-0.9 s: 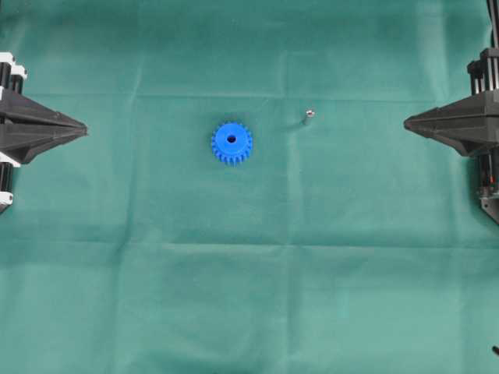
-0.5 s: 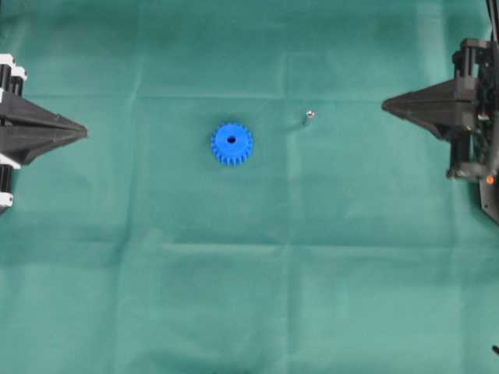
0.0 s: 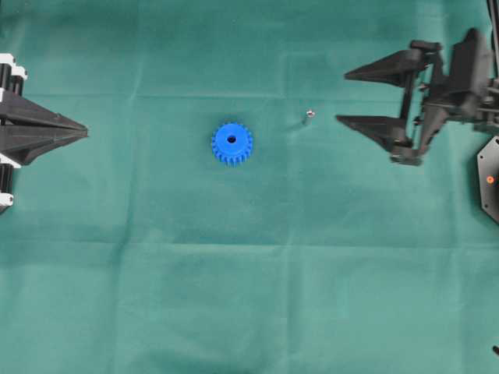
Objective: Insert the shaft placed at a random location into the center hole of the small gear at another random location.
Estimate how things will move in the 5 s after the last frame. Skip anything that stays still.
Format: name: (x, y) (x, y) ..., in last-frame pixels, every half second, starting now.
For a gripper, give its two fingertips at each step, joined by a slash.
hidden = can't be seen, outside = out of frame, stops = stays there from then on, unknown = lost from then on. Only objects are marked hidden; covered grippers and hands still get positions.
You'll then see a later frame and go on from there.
small metal shaft: (309, 118) (309, 118) (309, 114) (309, 110) (310, 107) (303, 106) (265, 114) (232, 122) (232, 126) stops
robot's right gripper: (332, 120)/(341, 71) (299, 127)/(308, 90) (296, 127)/(304, 94) (299, 113)/(301, 107) (301, 100)/(303, 94) (300, 100)/(302, 93) (246, 115)/(247, 108) (218, 121)/(219, 114) (218, 125)/(219, 119) (217, 129)/(218, 122) (215, 128)/(216, 122)

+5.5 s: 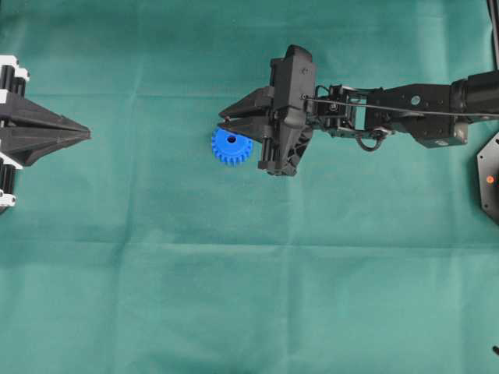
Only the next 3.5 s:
small metal shaft: (228, 123) (227, 131) (225, 132) (225, 131) (228, 130) (229, 131) (230, 135) (232, 138)
robot's right gripper: (214, 122)/(215, 115) (214, 130)/(215, 124) (214, 134)/(214, 127) (214, 133)/(214, 126) (216, 129)/(217, 122) (215, 132)/(216, 125) (218, 136)/(219, 130) (219, 138)/(220, 132)

